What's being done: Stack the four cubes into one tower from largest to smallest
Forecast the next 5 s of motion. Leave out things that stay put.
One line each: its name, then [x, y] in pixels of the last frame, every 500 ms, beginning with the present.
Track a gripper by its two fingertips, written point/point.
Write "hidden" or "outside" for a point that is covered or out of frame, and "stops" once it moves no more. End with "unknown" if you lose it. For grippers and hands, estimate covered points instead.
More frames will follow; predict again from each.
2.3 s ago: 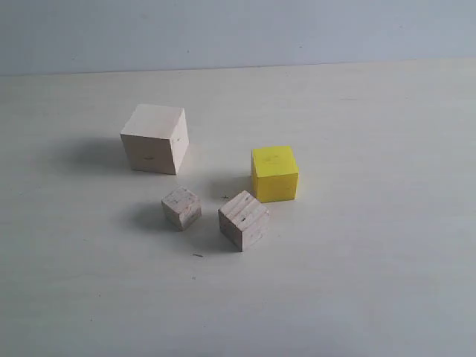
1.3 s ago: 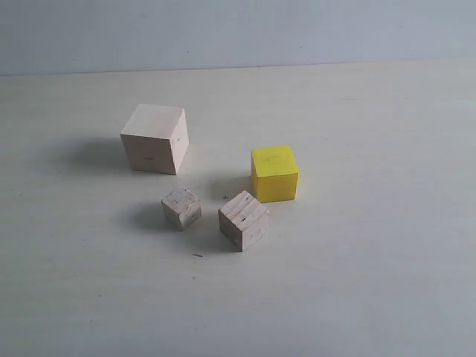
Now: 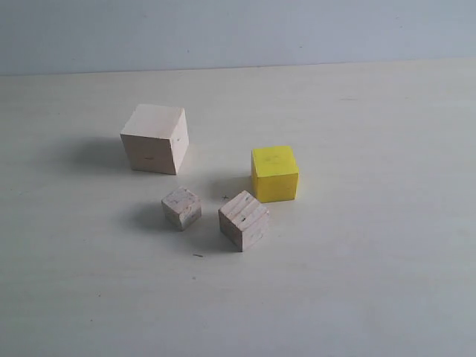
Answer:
large wooden cube: [155, 139] [155, 139] [155, 139] [155, 139] [155, 139] [155, 139] [176, 144] [210, 152] stops
robot's left gripper: outside outside [39, 58]/[39, 58] [76, 119]/[77, 119] [80, 83]/[80, 83] [120, 98]/[120, 98] [152, 135]/[153, 135] [185, 156]/[186, 156] [185, 157]/[186, 157] [157, 84]/[158, 84] [97, 26]/[97, 26]
robot's right gripper: outside outside [432, 86]/[433, 86] [434, 77]/[434, 77] [437, 65]/[438, 65] [431, 94]/[431, 95] [429, 112]/[429, 112] [429, 112]/[429, 112] [429, 112]/[429, 112] [420, 90]/[421, 90] [357, 100]/[357, 100]

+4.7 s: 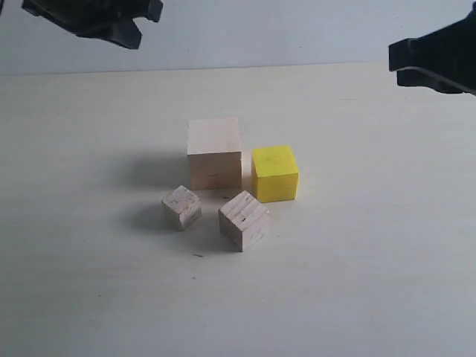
yellow cube: [274, 173] [274, 173] [274, 173] [274, 173] [274, 173] [274, 173] [274, 173] [276, 171] [281, 162] [286, 153] [265, 124]
robot's left gripper: [139, 45]/[139, 45] [69, 36]/[70, 36] [53, 99]/[54, 99] [62, 110]/[62, 111] [62, 112]/[62, 112] [62, 111]/[62, 111] [62, 107]/[63, 107] stops
robot's right gripper: [398, 76]/[398, 76] [317, 123]/[317, 123] [302, 115]/[303, 114] [273, 147]/[317, 138] [260, 167]/[308, 164] [248, 151]/[298, 148] [249, 157]/[300, 154] [247, 169]/[298, 168] [248, 178]/[297, 177] [254, 172]/[292, 170] [275, 131]/[320, 128]

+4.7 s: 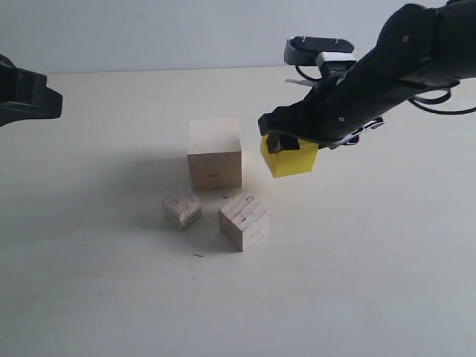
yellow cube: [289, 150] [249, 106] [223, 90] [219, 108] [217, 111] [217, 112] [216, 114] [217, 115] [212, 119] stops
robot's left gripper: [62, 107]/[63, 107] [59, 103]/[59, 104] [37, 86]/[38, 86] [32, 82]/[32, 82] [31, 82]/[32, 83] [31, 87]/[32, 87] stops
robot's right gripper: [267, 150]/[307, 148] [239, 99]/[287, 98] [194, 82]/[246, 85] [189, 104]/[238, 110] [193, 104]/[240, 110] [191, 107]/[239, 113] [189, 110]/[236, 115] [191, 111]/[237, 115] [186, 117]/[232, 120] stops

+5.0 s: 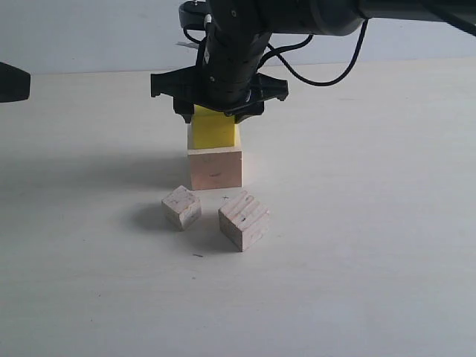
medium wooden cube: [244, 220] [244, 220] [244, 220] [244, 220] [244, 220] [244, 220] [244, 220] [246, 214] [252, 199] [257, 184] [243, 72]
robot's left gripper: [31, 87]/[32, 87] [31, 87]/[32, 87] [31, 87]/[32, 87] [26, 87]/[27, 88] [25, 87]/[26, 88] [25, 98]/[25, 98] [25, 93]/[25, 93] [25, 93]/[25, 93] [25, 91]/[25, 91] stops
robot's right gripper: [187, 119]/[233, 120] [175, 123]/[244, 127] [193, 110]/[269, 101] [213, 148]/[258, 135] [254, 250]/[294, 224] [255, 236]/[292, 206] [228, 186]/[267, 162] [225, 233]/[269, 204] [226, 238]/[264, 213] [231, 222]/[266, 203] [230, 24]/[282, 22]

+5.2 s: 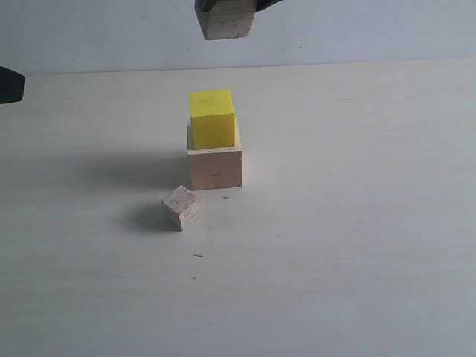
medium wooden cube: [226, 13] [210, 62] [211, 73] [211, 84] [210, 86] stops
robot's right gripper: [203, 1]/[255, 2] [187, 57]/[233, 57] [191, 84]/[235, 83] [188, 82]/[232, 82] [187, 84]/[230, 85] [187, 84]/[230, 85] [180, 85]/[230, 87] [180, 81]/[232, 84] [184, 77]/[227, 79] stops

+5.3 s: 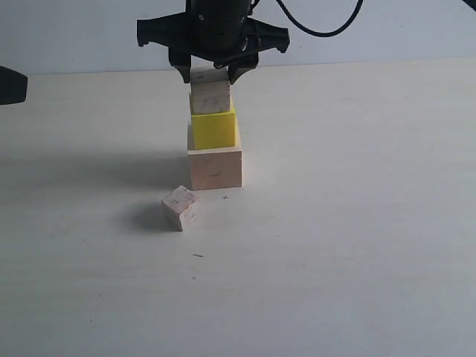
robot's left gripper: [28, 90]/[29, 90] [28, 90]/[29, 90] [28, 90]/[29, 90] [28, 90]/[29, 90] [45, 130]/[46, 130] [106, 178]/[142, 197] [154, 179]/[186, 205] [162, 175]/[196, 201] [163, 192]/[194, 215] [169, 196]/[190, 211] [168, 180]/[189, 198]
robot's right gripper: [187, 78]/[229, 81] [182, 78]/[236, 81] [178, 78]/[241, 78] outside [243, 81]/[243, 81] [298, 200]/[298, 200] [301, 189]/[302, 189] stops

